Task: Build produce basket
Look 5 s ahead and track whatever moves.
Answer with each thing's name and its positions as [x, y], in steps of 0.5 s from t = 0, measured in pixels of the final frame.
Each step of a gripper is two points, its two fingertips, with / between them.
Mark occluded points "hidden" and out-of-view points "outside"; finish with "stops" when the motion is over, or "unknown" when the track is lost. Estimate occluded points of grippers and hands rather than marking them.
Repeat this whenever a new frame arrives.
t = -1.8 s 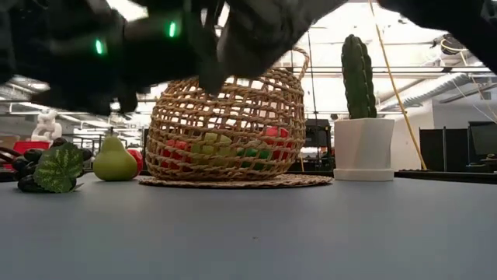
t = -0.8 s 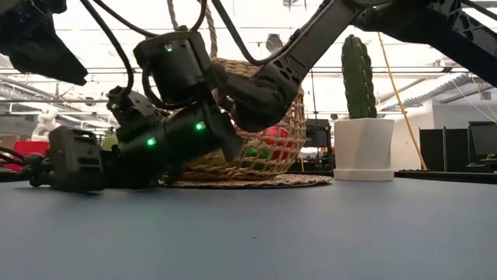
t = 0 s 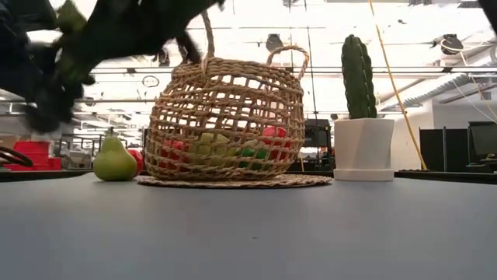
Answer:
dark grape bunch with leaf: [57, 75] hidden [247, 28] [262, 113] [260, 132] [258, 143] stops
robot's left gripper: [63, 111]/[60, 106] [77, 133]/[73, 135] [94, 131]/[93, 131] [88, 145]/[85, 147] [76, 139]/[79, 142] [90, 119]/[97, 118] [108, 115]/[114, 112] [99, 126]/[105, 123] [79, 165]/[75, 161] outside outside
robot's right gripper: [80, 47]/[83, 49] outside outside [263, 47]/[274, 43] outside outside outside outside outside/[58, 46] outside outside

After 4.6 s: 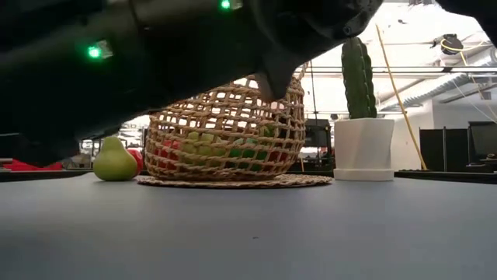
red pomegranate: hidden hidden hidden hidden [14, 161] [24, 160] [30, 159] [33, 159] [35, 159] [39, 159] [44, 159]
robot's left gripper: outside outside outside outside outside outside outside outside outside [33, 128]/[43, 130] [48, 143]/[57, 152]
robot's right gripper: outside outside outside outside outside outside outside outside/[4, 167] outside outside outside

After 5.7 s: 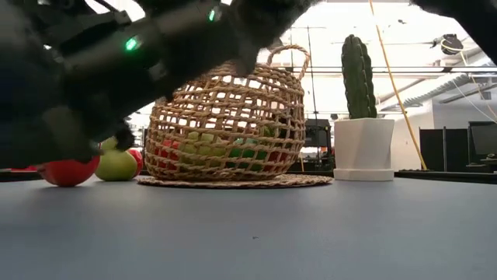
red pomegranate: [66, 157] [78, 88] [130, 5] [173, 2] [183, 0] hidden hidden [223, 0] [228, 7] [242, 42] [248, 49]
robot's left gripper: [75, 157]/[83, 164] [98, 108]/[89, 89] [168, 10]/outside [192, 1]/outside outside outside outside [160, 52]/[155, 21] [122, 90]/[109, 55] [103, 95]/[80, 56] [100, 88]/[75, 40]
robot's right gripper: outside outside outside outside outside outside outside outside outside [226, 41]/[254, 36] [242, 41]/[271, 36]

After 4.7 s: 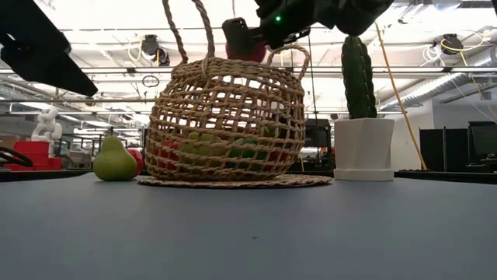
red pomegranate: [246, 47] [248, 50] [238, 100] [228, 150] stops
robot's left gripper: [96, 93]/[67, 51] [108, 74]/[81, 13] [115, 77]/[89, 18] [130, 133]/[125, 99] [146, 80]/[144, 19] [145, 28]/outside outside outside outside outside outside
robot's right gripper: [230, 44]/[260, 38] [235, 41]/[259, 47] [234, 54]/[257, 61] [240, 68]/[263, 73] outside outside outside outside outside outside outside

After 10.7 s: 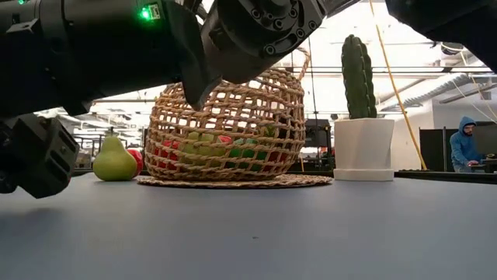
green bell pepper: hidden hidden hidden hidden [26, 79] hidden [253, 53] [226, 124] [221, 138] stops
robot's right gripper: outside outside outside outside outside/[81, 16] outside [244, 33]/[259, 46] [243, 33]/[260, 53] outside/[273, 7] outside outside

